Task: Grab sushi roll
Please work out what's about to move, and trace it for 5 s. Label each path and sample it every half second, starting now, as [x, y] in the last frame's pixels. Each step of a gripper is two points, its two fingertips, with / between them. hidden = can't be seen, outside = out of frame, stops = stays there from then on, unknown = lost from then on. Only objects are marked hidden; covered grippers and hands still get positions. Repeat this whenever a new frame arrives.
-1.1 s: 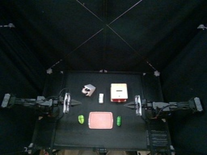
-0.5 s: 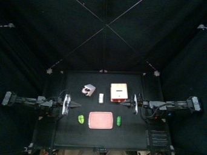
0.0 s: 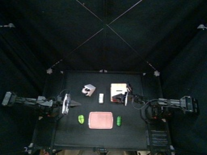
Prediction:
right gripper: [112, 97]/[112, 97] [109, 94]/[109, 94] [110, 94]/[110, 93] [109, 95]/[107, 93] [108, 95]/[104, 94] [107, 95]/[102, 96] [106, 97]/[100, 98] [105, 98]/[98, 100] [105, 99]/[98, 100] stops

